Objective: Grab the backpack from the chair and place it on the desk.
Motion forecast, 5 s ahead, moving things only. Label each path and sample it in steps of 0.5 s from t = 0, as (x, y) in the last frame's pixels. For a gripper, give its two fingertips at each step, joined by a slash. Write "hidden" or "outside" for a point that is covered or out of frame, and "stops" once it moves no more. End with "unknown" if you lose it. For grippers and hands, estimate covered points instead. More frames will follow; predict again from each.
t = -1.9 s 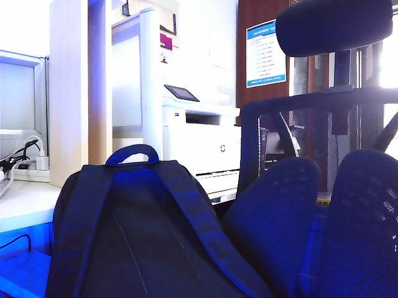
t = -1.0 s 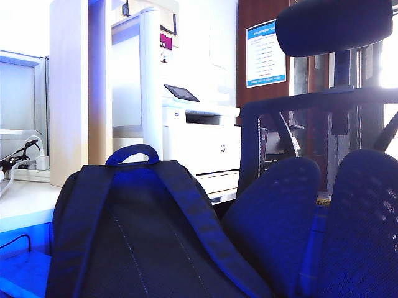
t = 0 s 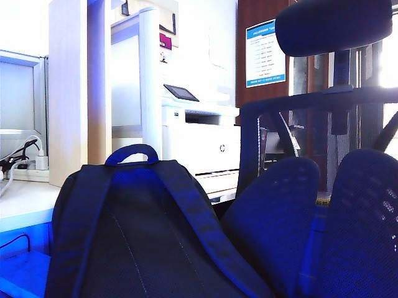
black backpack: (146, 241) (146, 241) (146, 241) (146, 241) (147, 241) (132, 226) (103, 166) (64, 49) (7, 128) (31, 196) (31, 198)
robot gripper: outside (33, 118)/(68, 112) (58, 154)/(93, 151) (84, 180)/(114, 176) (101, 189)/(116, 185) (102, 148)/(112, 144) (99, 114)/(109, 110) outside outside outside outside

